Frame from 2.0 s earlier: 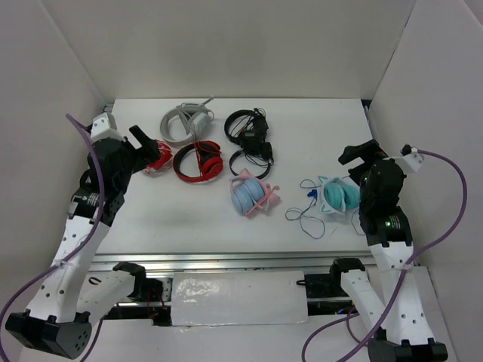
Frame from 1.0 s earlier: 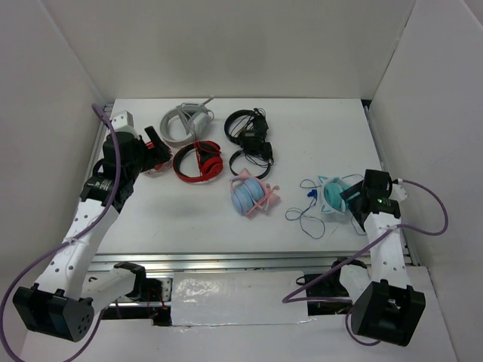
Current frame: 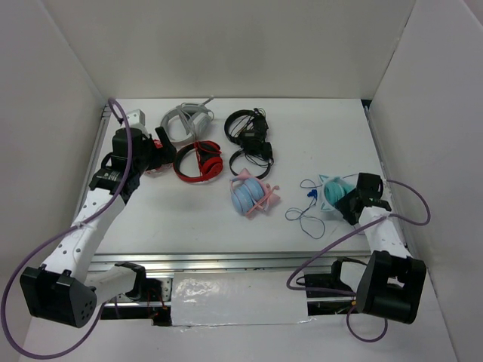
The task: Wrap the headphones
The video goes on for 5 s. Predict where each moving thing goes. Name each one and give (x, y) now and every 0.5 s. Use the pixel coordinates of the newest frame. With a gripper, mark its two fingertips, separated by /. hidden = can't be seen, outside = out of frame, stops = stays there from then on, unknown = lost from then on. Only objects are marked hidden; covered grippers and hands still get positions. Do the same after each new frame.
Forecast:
teal cat-ear headphones with blue cable: (338, 194) (346, 180) (309, 156) (278, 147) (268, 143) (266, 141) (258, 142) (242, 129) (222, 81) (211, 51) (218, 64)
robot's left gripper: (150, 155)/(175, 149) (169, 155)/(192, 153) (234, 158)/(250, 165) (247, 152)/(261, 156) (249, 150)/(258, 152) (250, 147)/(260, 149) (247, 146)/(254, 147) (225, 135)/(233, 137) (202, 82)/(211, 85) (189, 48)/(195, 54) (193, 59)/(197, 68)
robot's right gripper: (338, 208)/(345, 217) (339, 198)/(340, 200) (306, 173)/(308, 174) (272, 168)/(274, 169) (264, 166)/(266, 167) (262, 162)/(263, 163) (254, 159)/(261, 162) (255, 170)/(278, 163) (271, 177)/(292, 164) (264, 184)/(281, 169) (254, 161)/(258, 157)

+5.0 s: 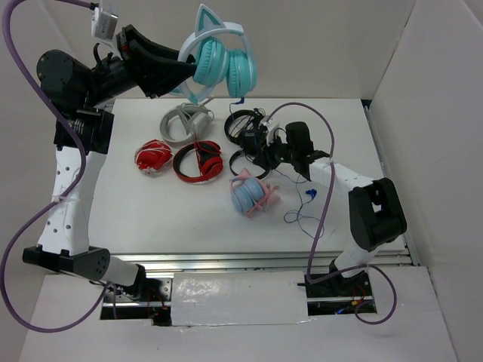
teal cat-ear headphones with blue cable: (218, 62) (222, 99) (255, 180) (254, 179) (237, 154) (240, 114) (243, 121) (261, 157) (286, 195) (266, 173) (242, 137)
robot's left gripper: (193, 57)/(197, 66) (201, 93)/(202, 103) (242, 168)/(245, 177) (245, 167)/(251, 173) (223, 146)/(230, 150) (224, 105)/(230, 110) (224, 106)/(227, 114) (243, 142)/(241, 153) (278, 184)/(279, 192) (256, 162)/(263, 169) (229, 132)/(239, 136)
robot's right gripper: (253, 161)/(258, 157) (259, 144)/(259, 144) (281, 116)/(281, 116) (282, 113)/(282, 113) (285, 153)/(285, 153) (271, 176)/(271, 176) (257, 166)/(259, 164) (264, 120)/(264, 120) (285, 93)/(285, 93) (295, 97)/(295, 97) (302, 125)/(302, 125)

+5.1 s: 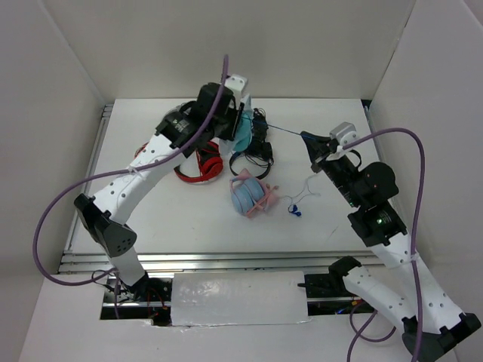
teal cat-ear headphones with blue cable: (238, 130) (228, 111) (231, 135) (226, 135) (218, 99) (227, 89) (245, 109) (270, 160) (269, 188) (266, 176) (247, 135)
robot's left gripper: (227, 123)/(236, 127) (214, 101)/(222, 104) (216, 120)/(224, 124) (212, 134)/(220, 137) (201, 94)/(208, 95) (208, 83)/(211, 84) (230, 104)/(231, 107) (257, 147)/(256, 154) (259, 178)/(264, 185) (256, 168)/(262, 175) (235, 130)/(243, 134)
robot's right gripper: (303, 130)/(303, 130) (290, 157)/(290, 157) (306, 117)/(306, 117) (329, 97)/(329, 97) (294, 159)/(294, 159) (256, 187)/(256, 187) (256, 161)/(256, 161) (272, 130)/(272, 130) (285, 124)/(285, 124) (283, 130)/(283, 130) (279, 149)/(279, 149)

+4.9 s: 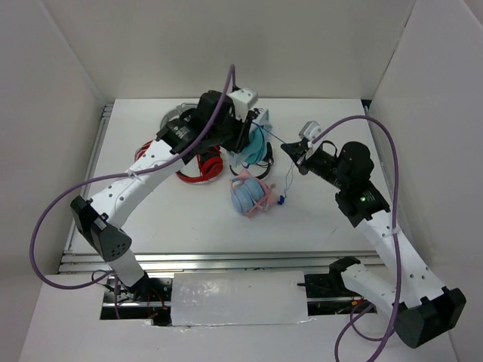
teal cat-ear headphones with blue cable: (252, 142) (233, 117) (239, 95) (247, 91) (251, 121) (266, 166) (270, 189) (259, 185) (251, 178) (248, 166) (248, 161)
robot's left gripper: (239, 137)/(248, 142) (219, 114)/(227, 116) (221, 91)/(228, 92) (231, 89)/(236, 91) (227, 107)/(229, 112) (253, 169)/(256, 175) (262, 194)/(266, 202) (251, 188)/(257, 195) (241, 181)/(249, 187) (236, 176)/(244, 180) (238, 169)/(246, 172)
robot's right gripper: (281, 144)/(281, 144) (267, 159)/(268, 159) (251, 164)/(252, 164) (240, 163)/(241, 162) (239, 143)/(239, 143) (264, 110)/(264, 110) (270, 124)/(270, 124) (268, 136)/(268, 136) (276, 135)/(276, 135) (258, 145)/(258, 145) (247, 149)/(247, 149)

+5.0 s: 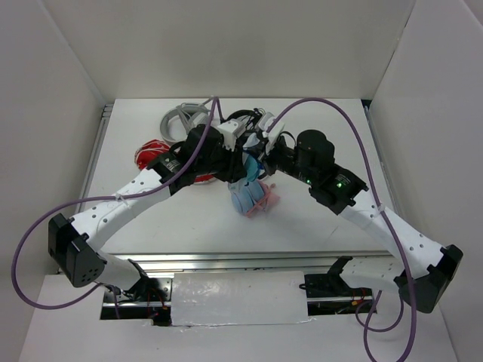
teal cat-ear headphones with blue cable: (248, 161) (239, 161) (228, 154) (216, 142) (189, 150) (189, 176) (200, 199) (199, 208) (193, 212) (188, 210) (187, 210)
robot's left gripper: (238, 169)/(246, 172) (231, 165)/(237, 168) (220, 160)/(226, 161) (211, 150)/(218, 151) (179, 157)/(184, 156) (179, 186)/(183, 184) (192, 212)/(195, 211) (190, 218)/(193, 216) (181, 224)/(189, 218) (172, 232)/(187, 221) (153, 199)/(173, 187)
robot's right gripper: (247, 149)/(247, 149) (266, 158)/(266, 158) (250, 168)/(252, 167) (237, 174)/(240, 170) (240, 178)/(259, 160) (252, 173)/(271, 159) (253, 178)/(272, 164) (253, 181)/(271, 168) (251, 184)/(269, 170) (251, 183)/(269, 169) (280, 163)/(301, 164)

